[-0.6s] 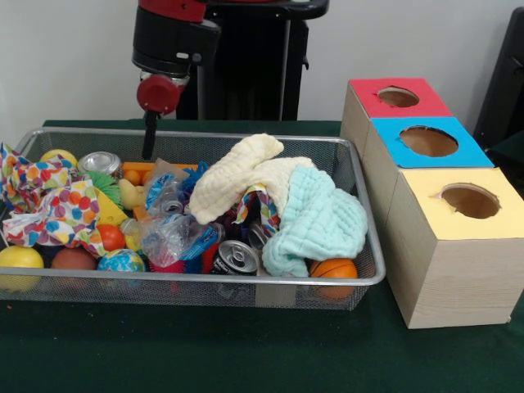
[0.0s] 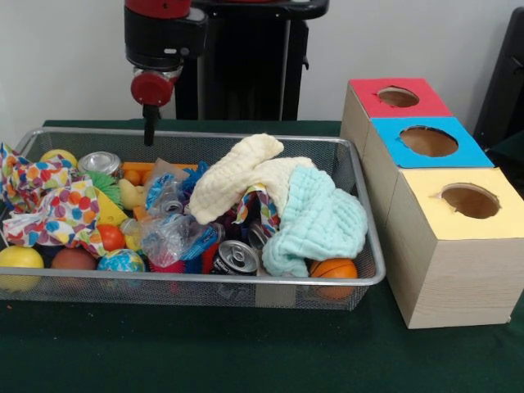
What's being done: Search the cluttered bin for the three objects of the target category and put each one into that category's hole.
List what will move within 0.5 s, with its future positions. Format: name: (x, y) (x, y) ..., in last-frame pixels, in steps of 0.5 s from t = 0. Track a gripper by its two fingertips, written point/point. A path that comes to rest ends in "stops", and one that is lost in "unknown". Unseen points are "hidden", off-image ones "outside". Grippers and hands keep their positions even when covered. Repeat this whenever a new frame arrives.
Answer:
gripper: (147, 139)/(150, 125) (155, 151)/(157, 136)

